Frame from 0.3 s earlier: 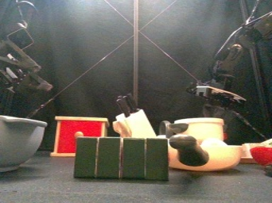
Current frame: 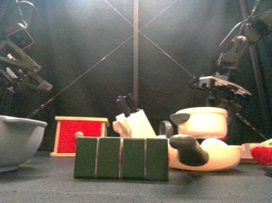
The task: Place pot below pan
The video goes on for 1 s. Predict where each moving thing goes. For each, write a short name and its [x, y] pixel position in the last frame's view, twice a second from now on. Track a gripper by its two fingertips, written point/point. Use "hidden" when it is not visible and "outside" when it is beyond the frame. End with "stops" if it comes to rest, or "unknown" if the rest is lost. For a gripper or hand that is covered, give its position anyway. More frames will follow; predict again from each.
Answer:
cream pot with gray handles: [202, 122] [259, 83] [252, 88]
right gripper: [213, 115]/[218, 115] [259, 70]/[266, 69] [250, 69]/[258, 68]

